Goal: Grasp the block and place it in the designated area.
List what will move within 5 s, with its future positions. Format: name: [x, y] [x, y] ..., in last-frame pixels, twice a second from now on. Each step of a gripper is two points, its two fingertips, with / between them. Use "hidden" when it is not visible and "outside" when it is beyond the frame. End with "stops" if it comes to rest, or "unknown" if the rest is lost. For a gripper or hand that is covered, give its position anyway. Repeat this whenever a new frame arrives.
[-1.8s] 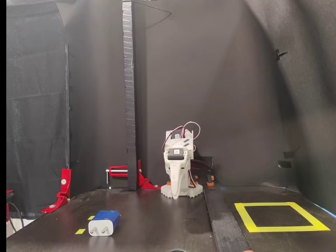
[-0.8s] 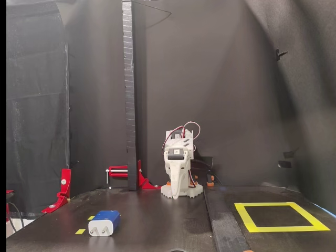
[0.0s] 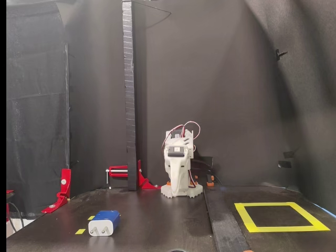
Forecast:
gripper: [176, 196]/[176, 196] [173, 161]/[173, 161] [172, 127]/[172, 127] [169, 129]/[169, 129] [132, 137]/[132, 137] [112, 137]/[112, 137] [111, 145]/[111, 145] [96, 140]/[96, 140] [94, 163]/[94, 163] [99, 180]/[99, 180] [104, 182]/[104, 182]

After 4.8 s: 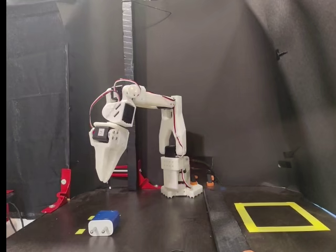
gripper: [103, 182]/[103, 182] [105, 182]/[105, 182] [99, 181]/[99, 181] [105, 182]/[105, 182] [104, 183]/[117, 185] [100, 182]/[129, 185] [96, 190]/[125, 193] [91, 209]/[122, 211] [92, 226]/[123, 227] [92, 231]/[124, 231] [92, 232]/[115, 232]

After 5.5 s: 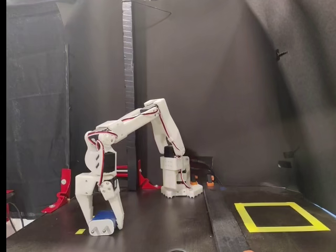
blue and white charger block: [104, 223] [108, 199] [114, 183] [131, 182] [170, 184] [224, 180] [244, 175] [261, 173] [265, 181] [267, 197] [270, 205]
gripper: [92, 231]/[115, 232] [97, 206]/[119, 207] [102, 188]/[124, 190] [112, 189]/[134, 190] [158, 192]/[181, 192] [208, 188]/[232, 188] [239, 182]/[261, 181] [251, 179]/[271, 178] [255, 186]/[276, 185] [255, 203]/[276, 204] [258, 215]/[279, 216]

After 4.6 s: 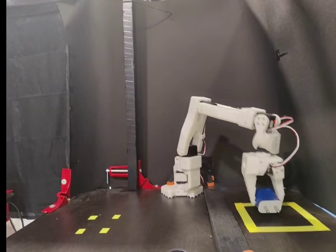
blue and white charger block: [268, 201] [270, 206] stops
gripper: [256, 206]/[277, 207] [258, 216]/[279, 217] [257, 215]/[280, 216] [255, 212]/[291, 214] [254, 194]/[291, 195] [244, 168]/[280, 166] [244, 170]/[269, 168] [244, 169]/[245, 169] [251, 169]/[251, 169] [248, 170]/[248, 170] [238, 173]/[238, 173]

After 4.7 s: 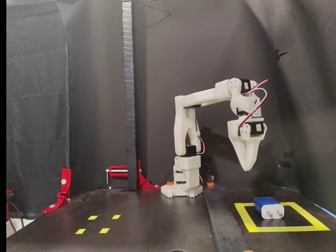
gripper: [247, 171]/[247, 171] [223, 176]/[223, 176] [171, 182]/[171, 182] [164, 177]/[164, 177] [162, 161]/[162, 161] [168, 154]/[168, 154] [172, 176]/[172, 176] [174, 193]/[174, 193] [176, 198]/[176, 198] stops

